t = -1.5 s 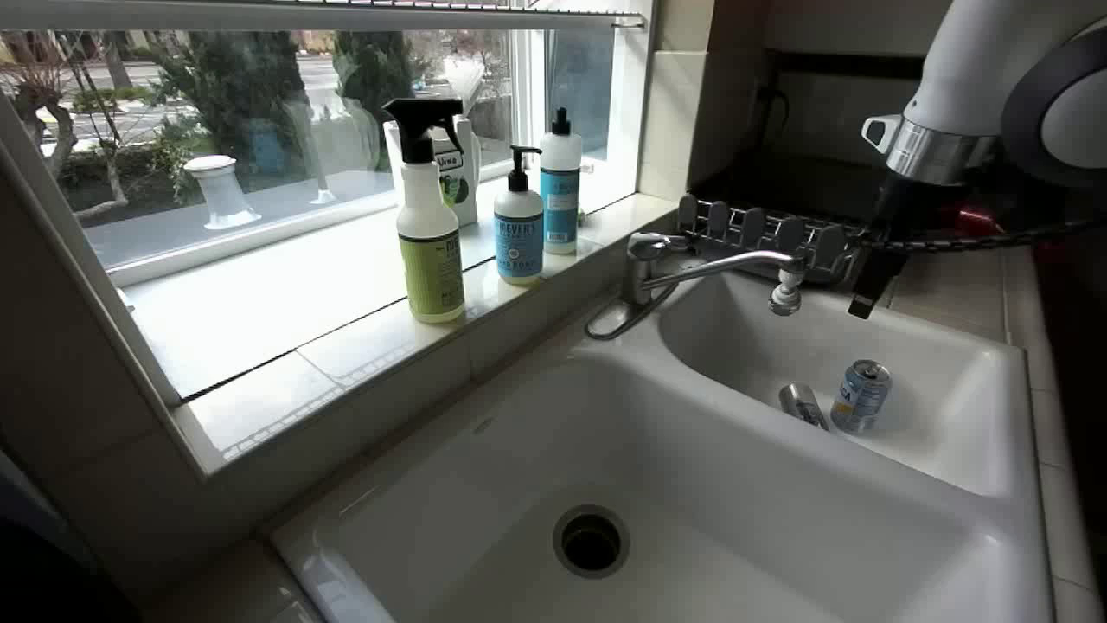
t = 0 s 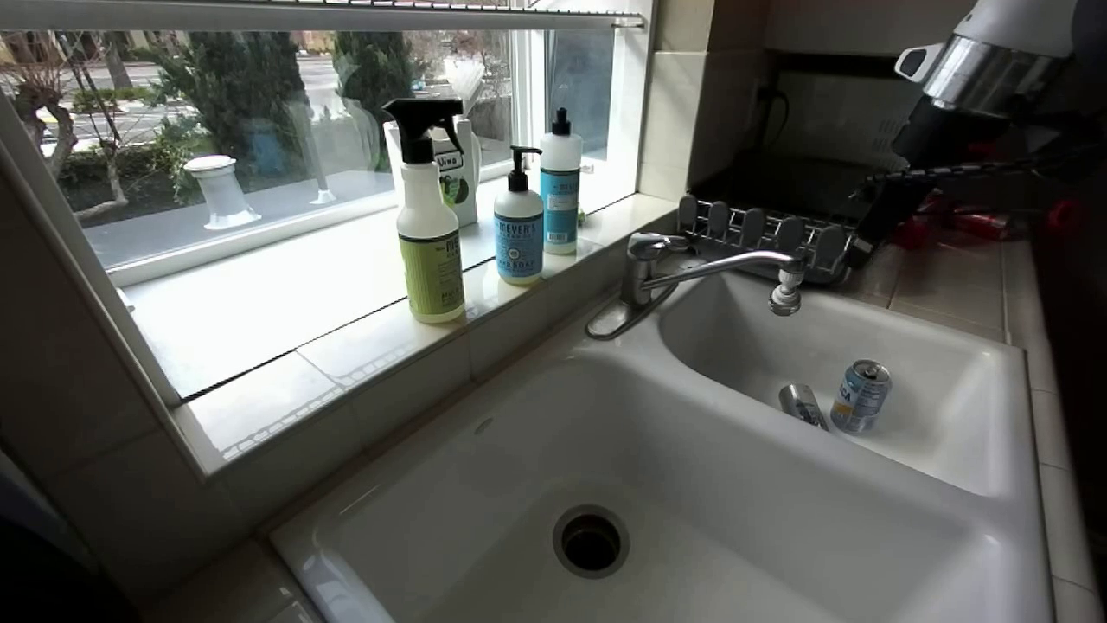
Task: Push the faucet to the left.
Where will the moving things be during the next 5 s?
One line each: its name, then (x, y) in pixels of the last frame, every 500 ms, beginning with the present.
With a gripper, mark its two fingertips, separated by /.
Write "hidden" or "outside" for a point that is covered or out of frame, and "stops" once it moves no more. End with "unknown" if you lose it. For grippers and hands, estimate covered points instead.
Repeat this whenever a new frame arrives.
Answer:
chrome faucet spout: (726, 270) (726, 270) (726, 270) (726, 270) (726, 270) (722, 272) (715, 274) (708, 277) (691, 280) (675, 280) (675, 280)
robot gripper: (849, 265)/(860, 251) (808, 263)/(829, 251) (778, 273)/(808, 260) (761, 283)/(801, 267) (750, 289)/(798, 271) (736, 295)/(788, 275) (721, 301)/(775, 280) (705, 307)/(761, 284) (673, 312)/(735, 288) (645, 322)/(711, 294) (644, 316)/(711, 293)

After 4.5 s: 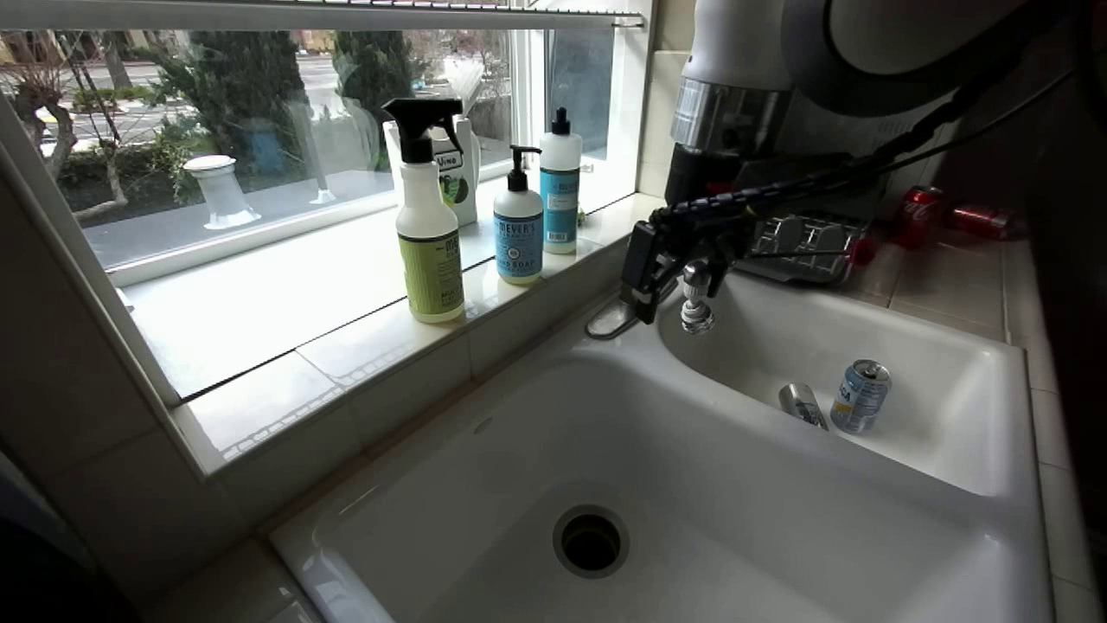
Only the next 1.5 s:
robot gripper: (645, 322)/(711, 294) (644, 316)/(711, 293) (670, 309)/(733, 285) (728, 287)/(785, 264)

